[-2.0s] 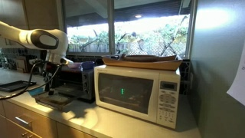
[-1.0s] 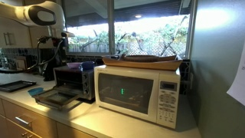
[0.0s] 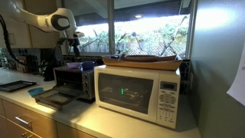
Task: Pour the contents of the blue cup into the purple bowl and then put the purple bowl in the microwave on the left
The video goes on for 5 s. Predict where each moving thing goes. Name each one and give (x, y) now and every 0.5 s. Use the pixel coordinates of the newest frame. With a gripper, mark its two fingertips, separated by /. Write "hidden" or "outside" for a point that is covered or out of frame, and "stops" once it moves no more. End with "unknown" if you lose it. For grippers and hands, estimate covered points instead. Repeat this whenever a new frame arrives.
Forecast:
blue cup: (88, 66) (88, 66) (88, 66) (88, 66) (88, 66) (89, 65) (87, 62) (83, 59) (81, 58) (79, 57) (77, 55)
gripper: (80, 61)/(79, 58) (82, 63)/(81, 59) (89, 64)/(87, 61) (94, 66)/(92, 63) (94, 66)/(93, 65) (94, 66)/(94, 66) (93, 63)/(92, 63) (87, 57)/(87, 57) (87, 57)/(87, 57) (86, 56)/(85, 56) (83, 53)/(83, 53)

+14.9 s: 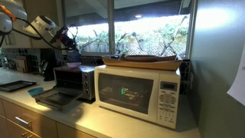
blue cup: (74, 56) (77, 56) (83, 57) (86, 58) (86, 62) (85, 66) stops
gripper: (79, 51)/(79, 51) (84, 54)/(83, 54) (89, 53)/(89, 53) (91, 57)/(91, 57) (89, 61)/(89, 61) (89, 65)/(89, 65) (88, 66)/(88, 66) (87, 61)/(85, 60) (79, 56)/(76, 56) (79, 57)/(76, 57) (75, 60)/(73, 59)

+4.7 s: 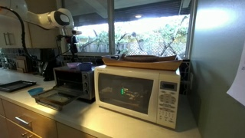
purple bowl: (74, 65) (74, 65) (74, 65) (74, 65) (73, 65) (72, 65) (69, 65) (62, 66) (56, 69) (54, 74) (57, 77)
gripper: (77, 58)/(75, 58) (74, 61)/(72, 59) (75, 63)/(73, 61) (75, 67)/(74, 66) (75, 67)/(74, 66) (74, 66)/(74, 65) (73, 64)/(72, 63) (65, 64)/(65, 64) (57, 69)/(57, 69) (52, 75)/(52, 75) (54, 79)/(54, 79)

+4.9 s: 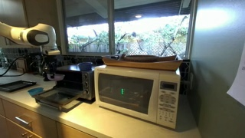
purple bowl: (56, 77) (60, 77) (65, 78) (69, 78) stops
gripper: (53, 78)/(53, 78) (57, 79)/(58, 79) (63, 80)/(63, 79) (67, 80)/(67, 80) (69, 80)/(69, 80) (69, 80)/(70, 80) (69, 81)/(69, 80) (68, 81)/(69, 80) (68, 81)/(68, 80) (68, 81)/(68, 80) (66, 83)/(69, 80)

